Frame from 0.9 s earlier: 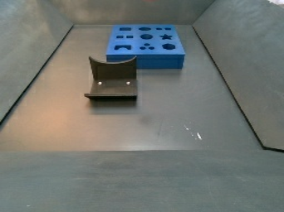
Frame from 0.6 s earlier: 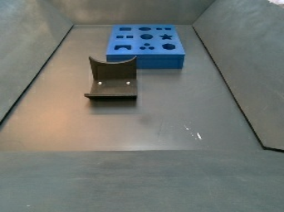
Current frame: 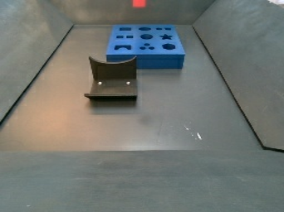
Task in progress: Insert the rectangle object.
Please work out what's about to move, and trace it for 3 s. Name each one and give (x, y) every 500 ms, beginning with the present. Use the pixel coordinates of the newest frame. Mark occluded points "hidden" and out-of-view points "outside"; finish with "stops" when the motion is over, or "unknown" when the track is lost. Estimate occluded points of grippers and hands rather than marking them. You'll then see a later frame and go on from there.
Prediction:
red rectangular peg: (139, 3) (133, 9) (125, 12) (122, 15) stops

